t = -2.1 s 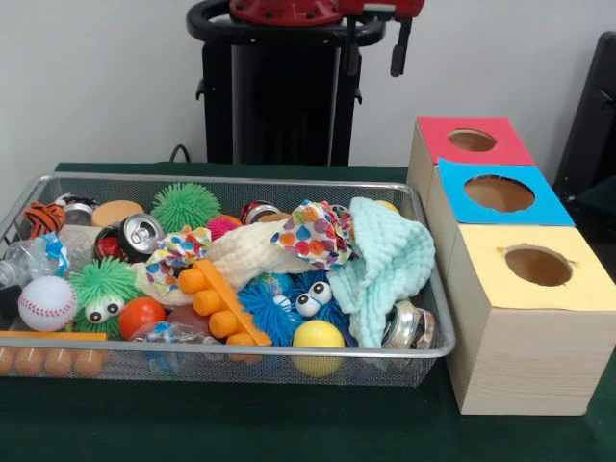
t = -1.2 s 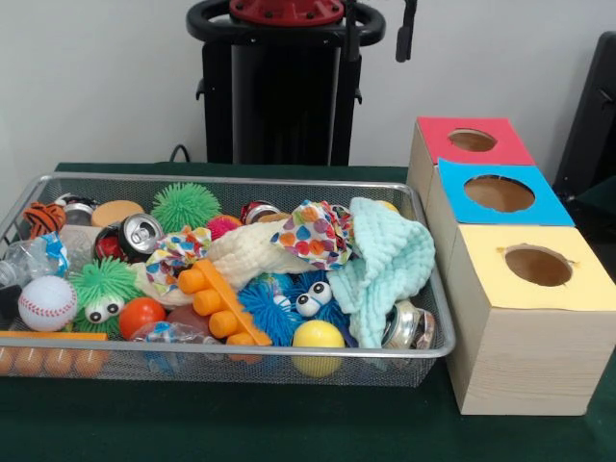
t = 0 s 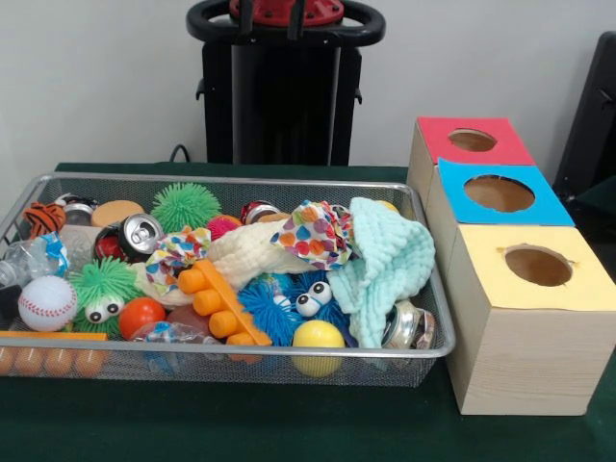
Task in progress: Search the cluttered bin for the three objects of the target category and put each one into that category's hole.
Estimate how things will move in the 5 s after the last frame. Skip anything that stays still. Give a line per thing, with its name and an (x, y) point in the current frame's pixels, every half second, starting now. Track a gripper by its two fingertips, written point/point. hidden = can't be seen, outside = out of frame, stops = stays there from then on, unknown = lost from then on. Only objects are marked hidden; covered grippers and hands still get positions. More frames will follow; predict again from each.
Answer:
gripper: (283, 35)/(246, 30) (282, 49)/(245, 44) (285, 58)/(248, 54) (287, 80)/(250, 76) (295, 111)/(258, 108) (302, 134)/(267, 133) (313, 151)/(278, 150) (323, 158)/(288, 158) (325, 166)/(291, 165) (326, 171)/(292, 171) (331, 168)/(296, 168)

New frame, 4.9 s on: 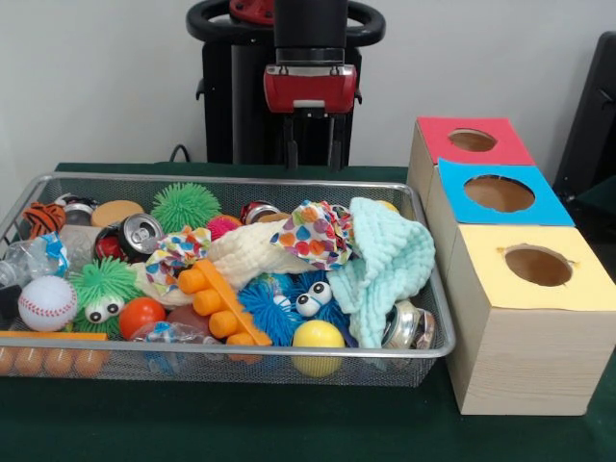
crumpled polka-dot paper: (315, 235) (315, 235) (315, 235) (315, 235) (314, 231) (312, 222) (316, 223) (315, 223) (315, 224) (312, 226) (308, 233)
gripper: (328, 168)/(294, 168) (334, 173)/(298, 172) (329, 192)/(291, 191) (340, 210)/(302, 208) (354, 217)/(316, 215) (359, 206)/(322, 204) (327, 180)/(291, 175) (312, 173)/(275, 167) (309, 179)/(272, 173) (303, 185)/(267, 179) (291, 197)/(256, 191)

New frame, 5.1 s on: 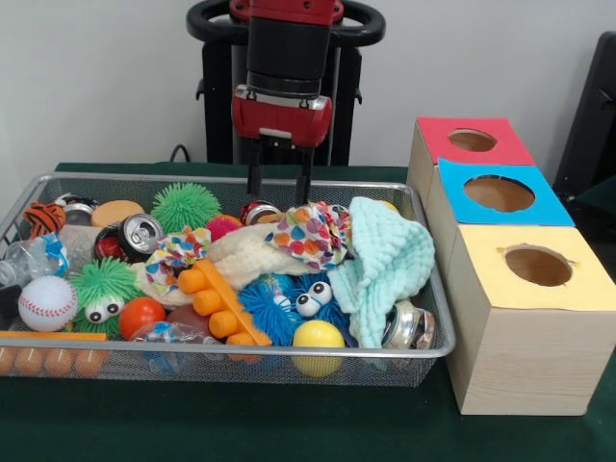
crumpled polka-dot paper: (308, 235) (317, 240) (336, 234) (335, 234) (334, 234) (321, 234) (313, 235) stops
gripper: (290, 200)/(255, 194) (305, 207)/(269, 202) (334, 202)/(297, 198) (345, 201)/(308, 197) (344, 202)/(307, 198) (349, 198)/(312, 194) (367, 180)/(328, 176) (356, 177)/(317, 172) (340, 182)/(301, 176) (321, 197)/(282, 190) (301, 218)/(264, 211)

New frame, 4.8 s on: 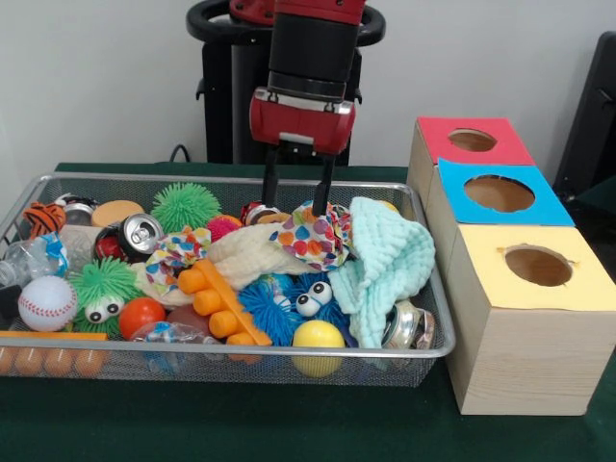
crumpled polka-dot paper: (313, 235) (313, 235) (329, 234) (348, 234) (353, 235) (351, 235) (340, 237) (339, 238) (344, 237) (348, 236) (349, 235)
gripper: (308, 210)/(271, 203) (304, 228)/(267, 221) (326, 233)/(290, 227) (350, 232)/(316, 228) (327, 231)/(327, 231) (328, 231)/(328, 231) (341, 236)/(304, 232) (342, 236)/(305, 232) (348, 236)/(311, 232) (355, 236)/(318, 233) (355, 238)/(319, 235)

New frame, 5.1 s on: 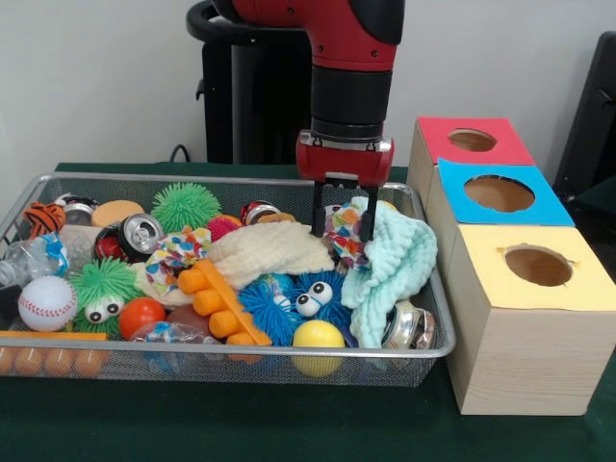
crumpled polka-dot paper: (349, 235) (352, 228) (346, 229) (345, 229) (343, 209) (353, 181) (365, 172) (380, 170) (419, 161) (449, 146) (467, 153)
gripper: (355, 238)/(320, 234) (358, 230)/(324, 227) (343, 225)/(341, 225) (342, 225)/(342, 225) (339, 208)/(339, 208) (351, 166)/(351, 166) (361, 158)/(361, 158) (377, 157)/(377, 157) (413, 148)/(413, 148) (443, 129)/(443, 129) (458, 133)/(458, 133)

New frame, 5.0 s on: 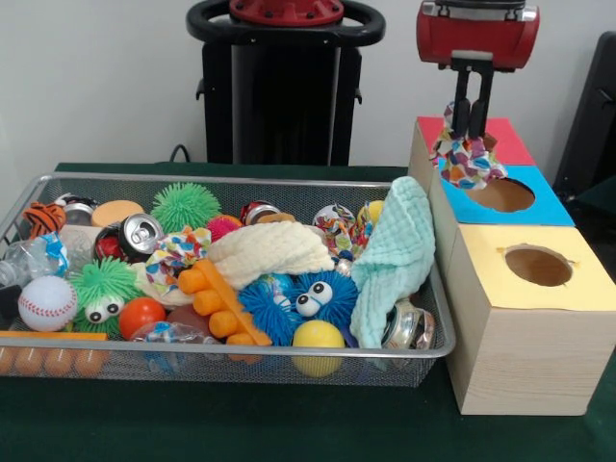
crumpled polka-dot paper: (467, 153) (491, 187) (498, 218) (492, 234) (525, 248) (547, 252) (548, 256) (547, 257) (544, 256) stops
gripper: (460, 134)/(460, 134) (487, 167)/(487, 167) (492, 201)/(492, 201) (485, 220)/(485, 220) (524, 237)/(524, 237) (559, 240)/(559, 240) (569, 243)/(569, 243) (567, 245)/(567, 245) (556, 244)/(556, 244) (550, 244)/(550, 244) (547, 245)/(547, 245)

